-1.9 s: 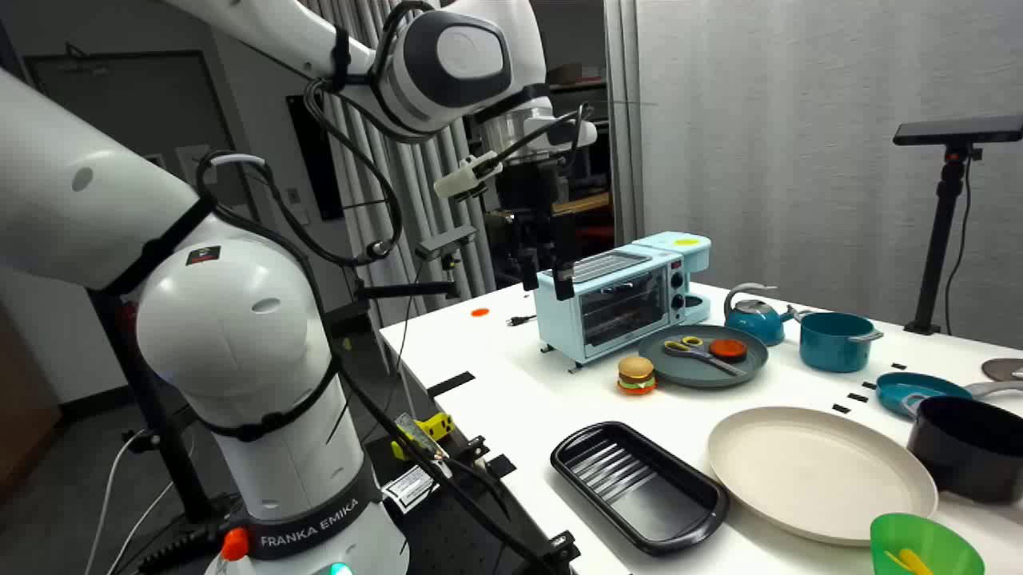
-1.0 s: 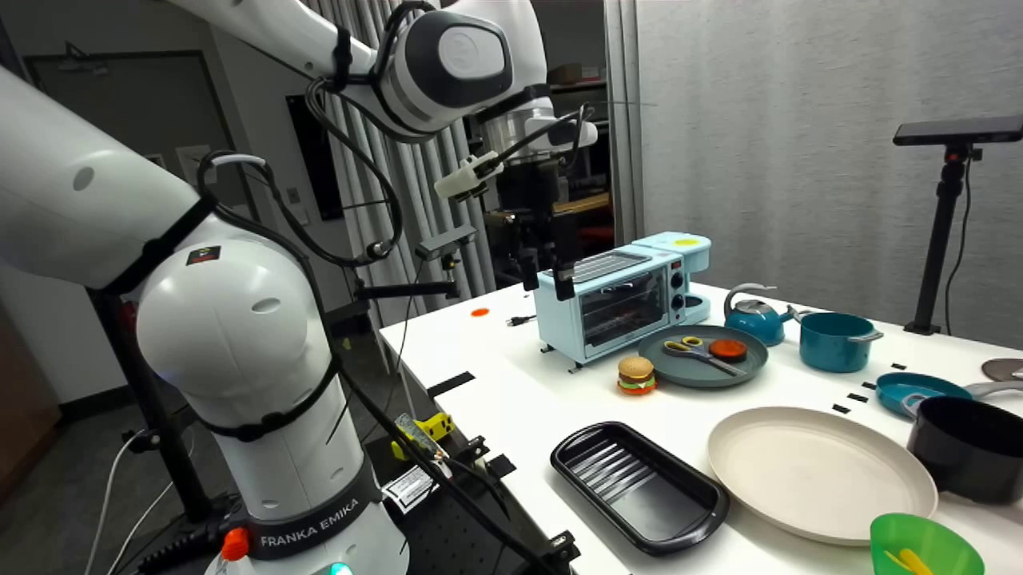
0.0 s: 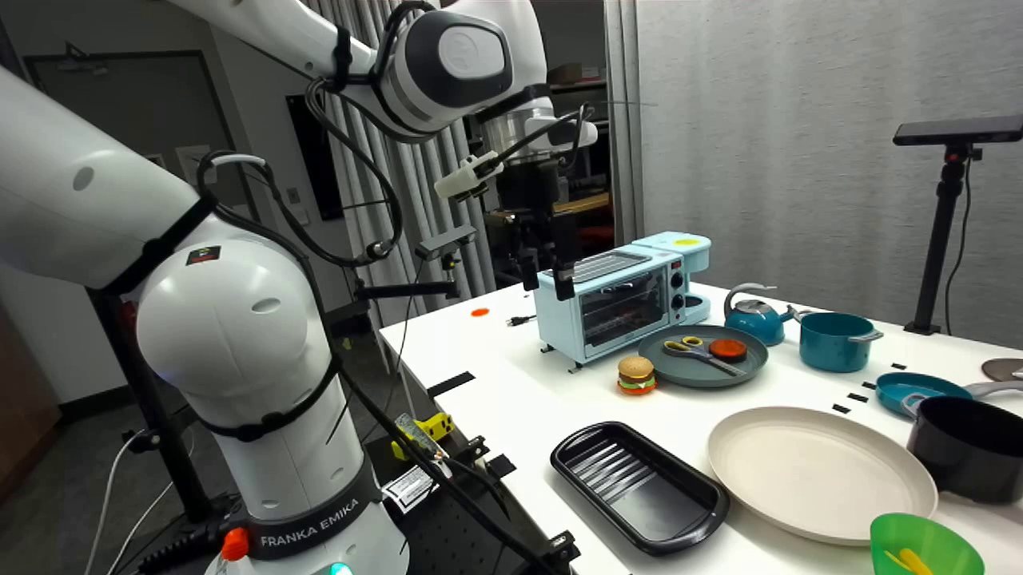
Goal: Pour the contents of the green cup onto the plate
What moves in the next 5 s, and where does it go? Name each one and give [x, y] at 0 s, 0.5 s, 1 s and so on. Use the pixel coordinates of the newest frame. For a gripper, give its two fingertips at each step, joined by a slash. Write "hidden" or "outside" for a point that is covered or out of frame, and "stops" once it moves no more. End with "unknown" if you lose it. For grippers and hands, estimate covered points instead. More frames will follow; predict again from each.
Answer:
gripper: [568, 296]/[536, 289] [568, 296]/[536, 289] [568, 296]/[536, 289] [568, 296]/[536, 289] [568, 296]/[536, 289] [568, 296]/[536, 289] [568, 296]/[536, 289] [568, 296]/[536, 289] [568, 296]/[536, 289] [568, 296]/[536, 288] [597, 310]/[564, 301]

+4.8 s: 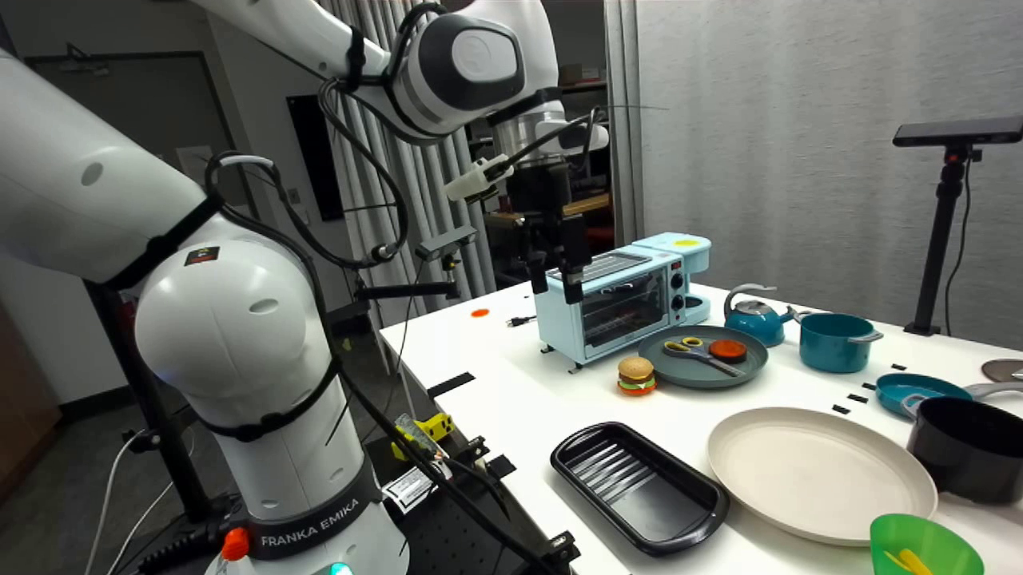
gripper: [577, 300]/[544, 292] [639, 336]/[605, 322] [700, 366]/[665, 344] [698, 367]/[663, 346] [728, 412]/[692, 384] [838, 464]/[774, 420] [863, 471]/[790, 424] [861, 477]/[789, 430] [890, 513]/[806, 459] outside/[855, 517] outside/[865, 555]

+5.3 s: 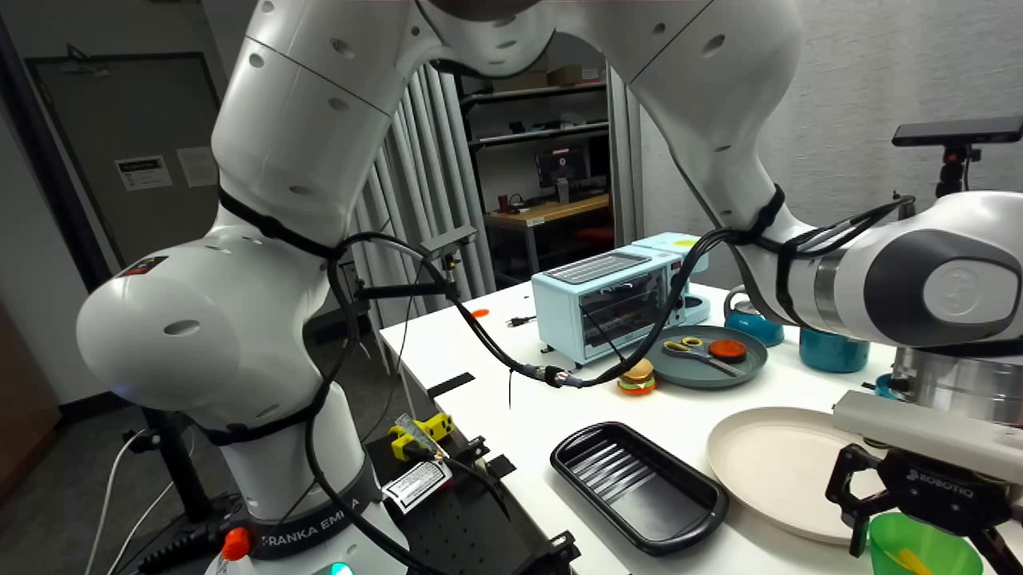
green cup: [926, 562] [924, 561] [922, 559] [939, 528] [927, 446] [852, 388] [838, 367] [855, 332] [870, 315] [887, 301] [909, 258]
yellow toy fry: [916, 564] [915, 562] [914, 561] [933, 530] [923, 441] [852, 384] [837, 369] [844, 346] [850, 340] [852, 353] [834, 426]
yellow toy fry: [905, 564] [904, 562] [903, 561] [921, 530] [911, 443] [843, 387] [831, 375] [841, 349] [849, 343] [861, 356] [866, 427]
yellow toy fry: hidden hidden hidden [936, 539] [926, 448] [852, 390] [839, 373] [847, 348] [854, 341] [863, 352] [861, 410]
yellow toy fry: hidden hidden hidden hidden hidden [849, 390] [834, 372] [844, 346] [848, 339] [852, 346] [854, 394]
gripper: outside/[863, 558] outside/[862, 554] outside/[868, 562] outside/[890, 541] [977, 468]/[882, 442] [887, 412]/[814, 393] [867, 390]/[804, 375] [877, 351]/[818, 344] [899, 331]/[840, 322] [917, 317]/[856, 307] [943, 264]/[879, 260]

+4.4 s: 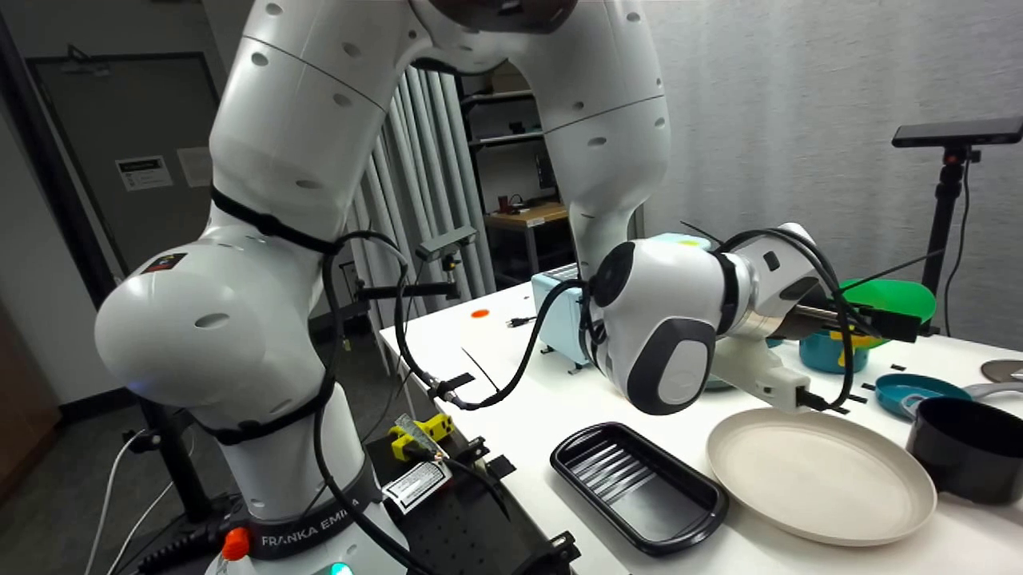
green cup: [882, 310] [904, 267] [926, 223] [942, 215] [959, 253] [997, 356] [1002, 443] [946, 507] [899, 561] [905, 570] [908, 570]
yellow toy fry: [855, 339] [837, 411] [819, 484] [812, 513] stops
yellow toy fry: [860, 342] [865, 413] [869, 484] [870, 512] stops
yellow toy fry: [863, 340] [861, 399] [859, 457] [873, 487] [892, 494] [892, 494] [892, 494] [892, 494] hidden hidden [892, 494]
yellow toy fry: [852, 337] [853, 384] [855, 431] [835, 457] [810, 465] stops
yellow toy fry: hidden hidden [849, 410] [822, 427] [790, 447] stops
yellow toy fry: hidden hidden [863, 398] [811, 422] [746, 452] [740, 451] stops
gripper: [909, 326]/[849, 316] [940, 271]/[877, 266] [961, 236]/[895, 230] [971, 221]/[905, 215] [986, 284]/[921, 267] outside/[1013, 348] outside/[998, 444] [949, 546]/[894, 493] outside/[858, 562] outside/[858, 554] outside/[871, 538]

